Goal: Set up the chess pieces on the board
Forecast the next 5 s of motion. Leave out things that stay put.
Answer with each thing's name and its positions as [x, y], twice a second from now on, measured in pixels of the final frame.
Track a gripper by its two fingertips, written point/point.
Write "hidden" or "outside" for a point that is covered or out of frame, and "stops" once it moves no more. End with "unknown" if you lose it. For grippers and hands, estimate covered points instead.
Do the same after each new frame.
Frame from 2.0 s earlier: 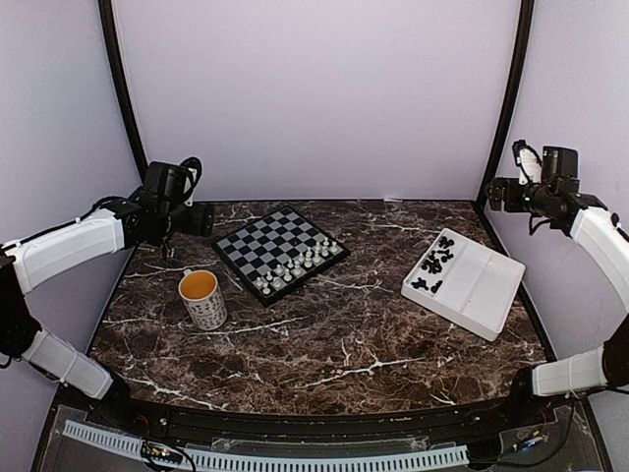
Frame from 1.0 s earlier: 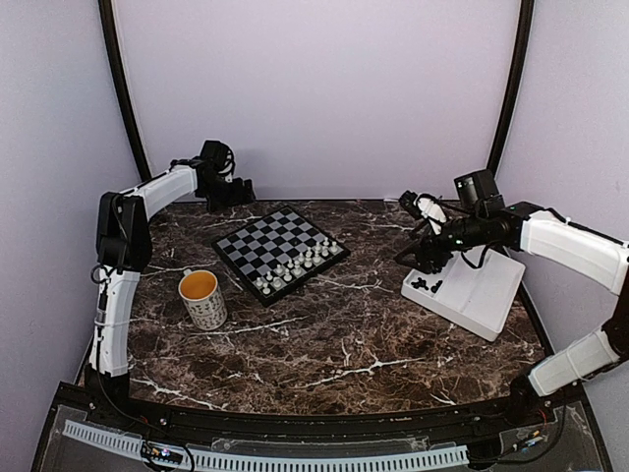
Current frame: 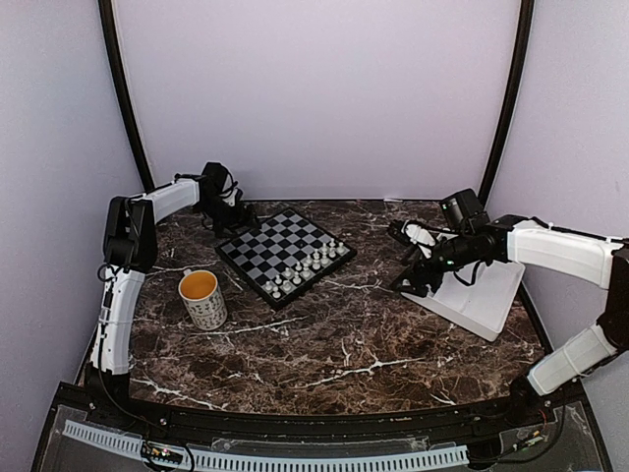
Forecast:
chessboard with white pieces: [286, 256] [308, 270] [326, 276] [326, 276] [325, 277] [319, 282] [314, 284] [312, 284] [311, 284] [308, 294] [301, 321]
robot's left gripper: [239, 237]/[262, 229] [253, 264]/[277, 257] [270, 277]/[295, 274] [264, 264]/[291, 261] [275, 257]/[303, 255] [264, 269]/[292, 266] [254, 265]/[283, 263] [250, 267]/[279, 266] [246, 265]/[275, 262] [240, 278]/[269, 275] [233, 271]/[263, 270]
robot's right gripper: [391, 287]/[402, 263] [398, 269]/[413, 249] [383, 221]/[397, 210] [358, 216]/[358, 216] [355, 237]/[356, 236] [335, 241]/[335, 241] [320, 253]/[320, 252] [323, 235]/[324, 235] [324, 237]/[324, 237] [316, 249]/[316, 249] [310, 272]/[310, 271]

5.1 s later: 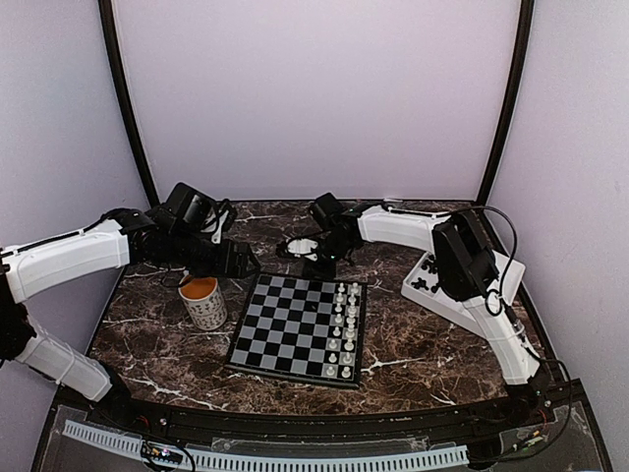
chessboard with white pieces: [299, 328] [295, 342] [294, 347] stops
black chess rook: [432, 256] hidden [432, 256] [432, 256] [432, 256] [432, 256] [431, 256] [430, 255] [425, 252] [401, 241] [289, 304]
robot's left gripper: [229, 269]/[260, 269] [225, 267]/[256, 267] [225, 257]/[257, 260] [245, 235]/[268, 242] [260, 240]/[281, 248] [256, 231]/[276, 240] [239, 219]/[257, 222] [240, 220]/[258, 223] [241, 220]/[259, 223] [242, 220]/[259, 223] [225, 216]/[243, 214]
robot's right gripper: [305, 278]/[305, 278] [281, 293]/[280, 293] [298, 272]/[301, 264] [400, 240]/[406, 232] [429, 252]/[435, 249] [438, 245]/[445, 241] [432, 252]/[439, 249] [431, 252]/[436, 250] [433, 252]/[435, 251] [413, 230]/[415, 228] [284, 295]/[284, 292]

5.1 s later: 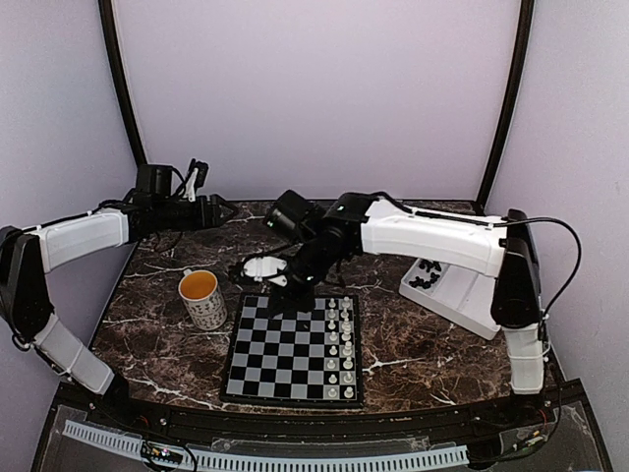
black chess rook: [270, 316] [235, 374] [231, 380] [232, 383] stops
robot's left gripper: [220, 215]/[237, 211] [206, 203]/[222, 197] [200, 201]/[216, 194] [196, 199]/[213, 192] [194, 198]/[211, 191] [194, 198]/[210, 191] [195, 200]/[210, 192] [195, 201]/[210, 193] [196, 202]/[211, 196] [241, 211]/[257, 214] [262, 213]/[278, 217]
robot's right gripper: [272, 312]/[272, 308] [238, 371]/[238, 367] [232, 377]/[231, 374] [233, 384]/[232, 380] [232, 384]/[232, 381] [232, 385]/[232, 382] [233, 385]/[232, 382] [238, 390]/[236, 380] [281, 367]/[277, 348] [400, 257]/[405, 250] [428, 257]/[432, 253]

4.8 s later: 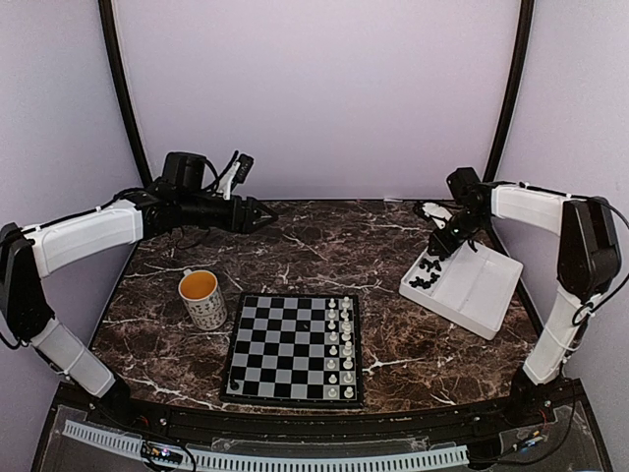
black chess pawn: [423, 265] [423, 265] [423, 265] [423, 265] [393, 262] [354, 272] [279, 350] [250, 376] [250, 388] stops
robot's left gripper: [260, 214]/[276, 217] [262, 213]/[278, 217] [262, 213]/[278, 216] [263, 215]/[279, 218] [264, 214]/[280, 217] [250, 214]/[271, 216] [234, 210]/[257, 213] [216, 217]/[238, 217] [216, 209]/[237, 209] stops
robot's right gripper: [429, 252]/[434, 248] [426, 260]/[431, 257] [422, 262]/[427, 258] [422, 263]/[423, 262] [426, 251]/[428, 250] [355, 259]/[356, 257] [283, 356]/[282, 353] [249, 374]/[248, 372] [251, 388]/[250, 386] stops

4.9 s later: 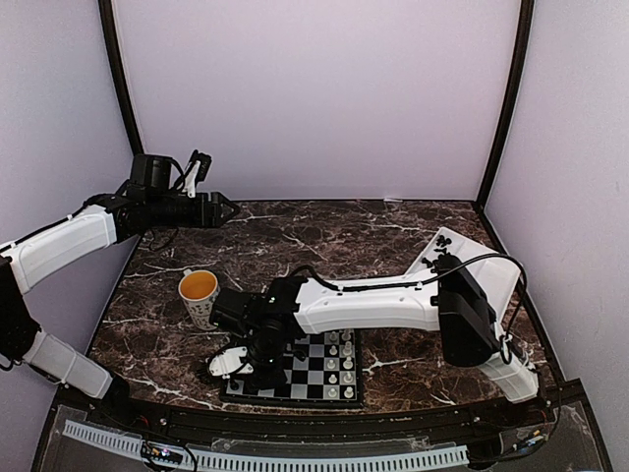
robot's left gripper: [218, 210]/[239, 210] [218, 210]/[239, 210] [222, 211]/[241, 211] [257, 223]/[274, 227] [284, 228]/[300, 234] [287, 227]/[303, 233] [287, 228]/[303, 234] [287, 228]/[303, 234] [289, 227]/[305, 233] stops
robot's right gripper: [252, 390]/[251, 385] [253, 392]/[250, 381] [278, 354]/[273, 336] [406, 266]/[409, 261] [428, 274]/[431, 270] [430, 260]/[434, 256] [443, 247]/[449, 244] [442, 250]/[448, 245] [441, 252]/[448, 246] [444, 253]/[447, 250] [440, 254]/[445, 250]

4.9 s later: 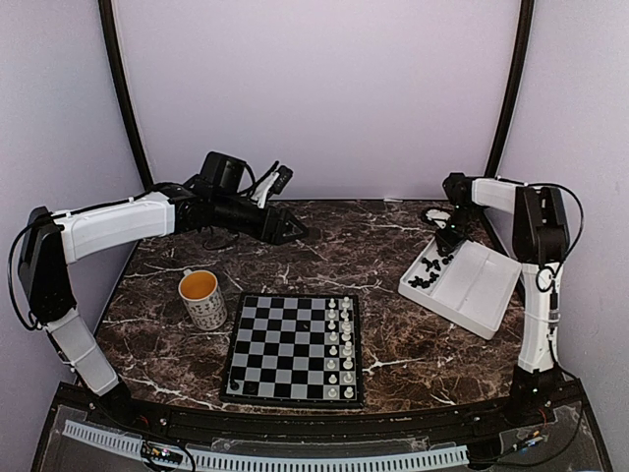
tall black chess piece: [441, 252] [441, 254] [440, 248] [422, 227] [364, 237] [338, 240] [336, 238] [335, 237] [325, 253] [252, 297] [233, 313]
robot's left gripper: [293, 228]/[308, 234] [293, 228]/[308, 233] [294, 229]/[309, 234] [303, 225]/[317, 228] [329, 222]/[338, 220] [334, 228]/[339, 225] [335, 231]/[339, 229] [335, 233]/[336, 232] [325, 245]/[327, 245] [245, 290]/[247, 292] [229, 306]/[232, 309]
robot's right gripper: [441, 254]/[446, 250] [442, 258]/[448, 254] [444, 259]/[448, 256] [409, 225]/[412, 222] [347, 247]/[348, 242] [342, 247]/[342, 243] [339, 243]/[341, 238] [339, 242]/[341, 238] [365, 237]/[369, 226] [434, 279]/[441, 270] [437, 278]/[445, 266]

